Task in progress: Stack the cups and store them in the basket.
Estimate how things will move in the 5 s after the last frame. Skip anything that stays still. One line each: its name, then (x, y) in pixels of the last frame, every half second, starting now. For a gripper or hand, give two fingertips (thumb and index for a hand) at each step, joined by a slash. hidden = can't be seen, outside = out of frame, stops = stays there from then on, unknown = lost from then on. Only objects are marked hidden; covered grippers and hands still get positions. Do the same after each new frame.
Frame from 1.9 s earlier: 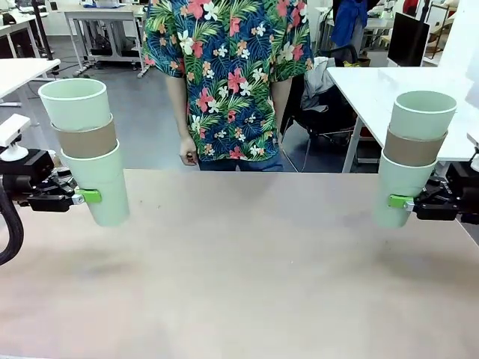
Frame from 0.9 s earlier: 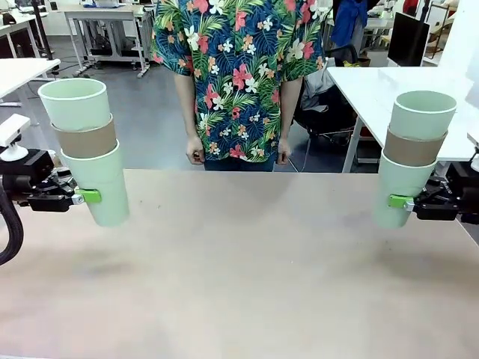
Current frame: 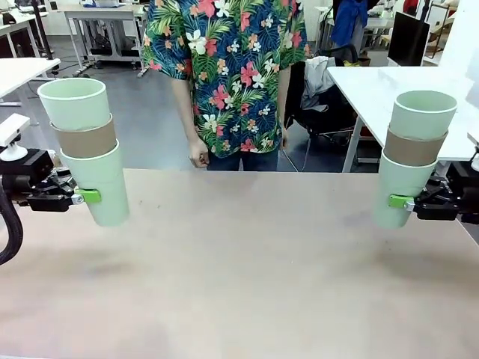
white plastic basket: (421, 91) (421, 91) (421, 91) (421, 91) (421, 91) (421, 91) (421, 91) (409, 81) (394, 68) (379, 59) (364, 67)
hand on the left: (207, 163)/(202, 165) (234, 164)/(229, 166) (269, 155)/(263, 158) (311, 138)/(306, 141) (333, 126)/(329, 132) (425, 73)/(428, 74) (443, 74)/(469, 73) (429, 70)/(449, 72) (413, 62)/(419, 67) (394, 55)/(390, 64) (364, 57)/(363, 67)
hand on the right: (281, 145)/(284, 149) outside outside outside outside (380, 62)/(381, 79) (384, 63)/(386, 80) (380, 53)/(381, 68) (374, 42)/(373, 53) (369, 34)/(367, 42) (369, 40)/(367, 50)

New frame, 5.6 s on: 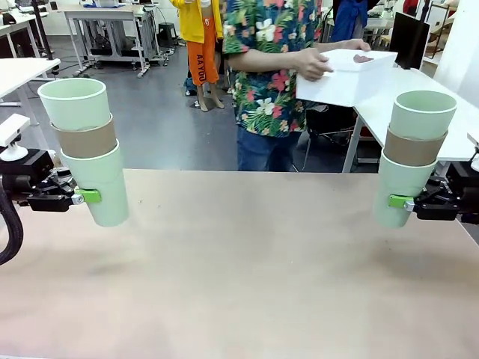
stack of green and brown cups: (411, 157) (411, 157) (411, 157) (411, 157) (411, 157) (411, 157) (411, 157) (411, 157) (411, 157) (411, 157) (404, 143)
white plastic basket: (345, 76) (298, 96) (265, 113) (258, 135) (256, 159) (255, 182) (256, 186) (255, 187) (251, 194) stops
hand on the left: (328, 59)/(332, 71) (251, 75)/(255, 90) (203, 89)/(201, 102) (188, 108)/(185, 122) (180, 129)/(176, 144) (172, 151)/(168, 166) (171, 155)/(168, 171) (171, 155)/(167, 170) (169, 158)/(164, 172) (170, 142)/(163, 158) (171, 144)/(165, 161)
hand on the right: (369, 49)/(367, 59) (338, 66)/(343, 75) (322, 86)/(328, 96) (323, 108)/(330, 119) (328, 130)/(335, 141) (333, 153)/(340, 164) (335, 156)/(342, 167) (336, 158)/(342, 169) (335, 172)/(341, 183) (337, 189)/(342, 200) (337, 194)/(341, 205)

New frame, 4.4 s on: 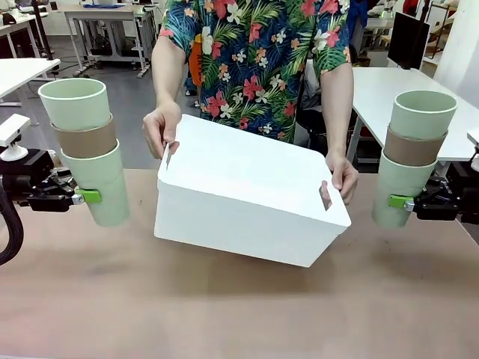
stack of green and brown cups: (411, 157) (408, 150) (385, 124) (337, 139) (290, 155) (258, 175) (253, 188) (255, 191) (257, 191) (255, 194) (246, 201)
hand on the left: (169, 141)/(162, 157) (171, 144)/(164, 160) (172, 145)/(166, 161) (173, 144)/(167, 161) (174, 144)/(168, 160) (176, 143)/(171, 159) (177, 141)/(172, 157) (177, 137)/(171, 153) (178, 137)/(172, 153) (178, 141)/(172, 157) (175, 146)/(170, 161)
hand on the right: (338, 187)/(342, 198) (337, 194)/(341, 205) (338, 195)/(342, 205) (338, 196)/(342, 206) (338, 197)/(342, 207) (339, 197)/(343, 207) (339, 195)/(343, 206) (338, 193)/(342, 203) (338, 193)/(344, 204) (339, 195)/(344, 206) (336, 200)/(340, 210)
robot's right gripper: (379, 179)/(386, 199) (379, 179)/(386, 198) (364, 145)/(366, 164) (318, 135)/(312, 155) (285, 164)/(276, 189) (278, 187)/(269, 212) (272, 201)/(264, 226) (276, 203)/(268, 228) (277, 203)/(269, 228) (277, 205)/(269, 230) (264, 211)/(257, 234)

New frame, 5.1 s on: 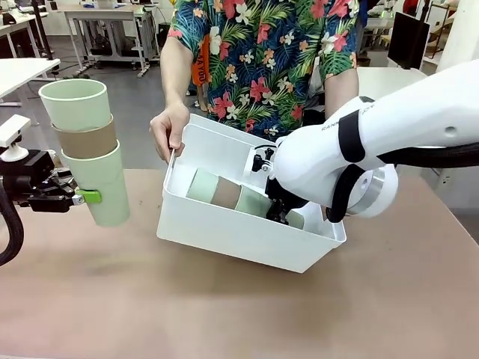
stack of green and brown cups: (88, 150) (88, 150) (88, 150) (88, 150) (88, 150) (88, 150) (88, 150) (88, 150) (88, 150) (93, 145) (123, 123)
stack of green and brown cups: (244, 202) (245, 203) (256, 221) (258, 218) (261, 215) (263, 212) (263, 208) (263, 204) (256, 207) (248, 211) (248, 214)
white plastic basket: (249, 194) (248, 195) (248, 199) (252, 195) (256, 191) (260, 187) (260, 183) (262, 179) (260, 176) (257, 175) (256, 177)
hand on the left: (174, 147)/(169, 162) (172, 147)/(166, 162) (174, 156)/(170, 171) (173, 155)/(169, 170) (172, 154)/(167, 168) (171, 153)/(166, 167) (171, 148)/(166, 162) (168, 157)/(165, 170) (165, 168)/(163, 179) (161, 179)/(160, 188) (159, 182)/(158, 191)
hand on the right: (335, 200)/(340, 211) (335, 201)/(339, 212) (335, 206)/(338, 215) (342, 192)/(345, 202) (348, 179)/(352, 190) (355, 166)/(359, 177) (352, 163)/(358, 175) (351, 144)/(357, 157) (344, 134)/(349, 148) (336, 129)/(342, 144) (336, 132)/(342, 147)
robot's left gripper: (101, 198)/(117, 174) (101, 198)/(117, 174) (101, 198)/(117, 173) (101, 198)/(117, 173) (101, 198)/(117, 174) (101, 198)/(117, 174) (101, 198)/(117, 174) (101, 198)/(117, 174) (101, 198)/(117, 174) (101, 198)/(117, 174) (99, 179)/(114, 157)
robot's right gripper: (263, 212)/(256, 236) (264, 210)/(257, 236) (274, 190)/(266, 217) (322, 150)/(314, 175) (390, 120)/(384, 141) (404, 127)/(402, 149) stops

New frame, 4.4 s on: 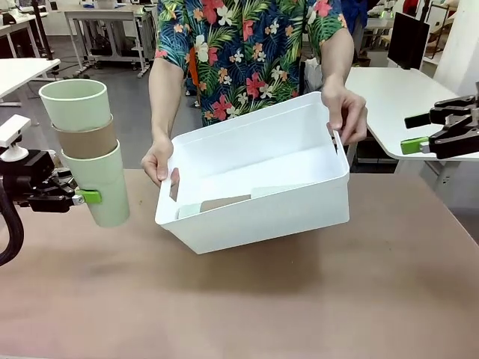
stack of green and brown cups: (88, 150) (117, 127) (147, 105) (183, 95) (220, 113) (240, 141) (248, 156) (249, 162) (252, 173) (253, 181) (245, 186)
stack of green and brown cups: (249, 211) (248, 214) (247, 217) (246, 220) (245, 222) (245, 224) (246, 222) stops
white plastic basket: (257, 174) (256, 177) (255, 179) (254, 183) (254, 186) (254, 187) (256, 186) (257, 185) (258, 187) stops
hand on the left: (162, 178)/(161, 187) (159, 181)/(159, 191) (157, 184)/(157, 194) (155, 187)/(155, 197) (154, 189)/(153, 198) (155, 188)/(153, 198) (156, 187)/(155, 197) (159, 186)/(157, 197) (162, 186)/(160, 197) (165, 185)/(163, 196) (165, 186)/(165, 197)
hand on the right: (336, 128)/(342, 144) (336, 131)/(342, 146) (336, 134)/(342, 149) (336, 138)/(342, 153) (338, 143)/(344, 158) (340, 144)/(345, 160) (341, 143)/(347, 159) (341, 143)/(347, 159) (341, 145)/(346, 160) (343, 144)/(348, 159) (341, 150)/(347, 165)
robot's left gripper: (101, 198)/(117, 174) (99, 189)/(115, 166) (126, 145)/(134, 124) (179, 143)/(178, 119) (212, 161)/(205, 134) (228, 181)/(220, 152) (236, 190)/(228, 163) (238, 193)/(229, 167) (238, 203)/(230, 178) (242, 203)/(235, 175) (241, 201)/(234, 173)

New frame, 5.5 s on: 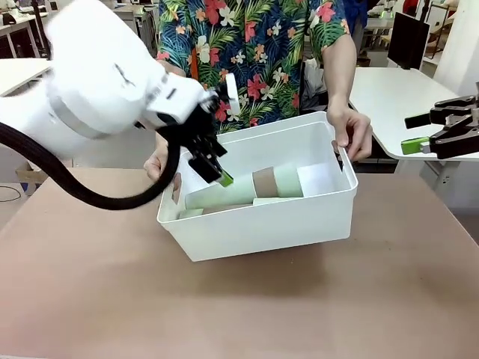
stack of green and brown cups: (245, 190) (242, 174) (240, 158) (241, 152) (244, 144) (248, 120) hidden hidden (277, 93) (327, 77) hidden
white plastic basket: (261, 186) (260, 173) (258, 159) (261, 153) (262, 144) (260, 119) (258, 102) (266, 97) (281, 93) (328, 78) (365, 65)
hand on the left: (164, 175)/(161, 184) (163, 149)/(160, 161) (163, 123)/(159, 137) (165, 115)/(162, 130) (169, 108)/(165, 123) (178, 84)/(175, 97) (188, 71)/(185, 83) (204, 71)/(205, 86) (228, 73)/(232, 89) (298, 64)/(303, 77) (364, 59)/(367, 67)
hand on the right: (343, 145)/(349, 159) (348, 137)/(354, 151) (354, 129)/(359, 143) (356, 124)/(361, 137) (353, 111)/(358, 123) (341, 89)/(346, 101) (328, 76)/(333, 87) (324, 70)/(330, 77) (327, 62)/(334, 67) (357, 46)/(362, 50) (371, 34)/(371, 41)
robot's left gripper: (229, 183)/(226, 154) (164, 125)/(165, 103) (45, 93)/(62, 75) (14, 99)/(37, 79) (20, 101)/(41, 81) stops

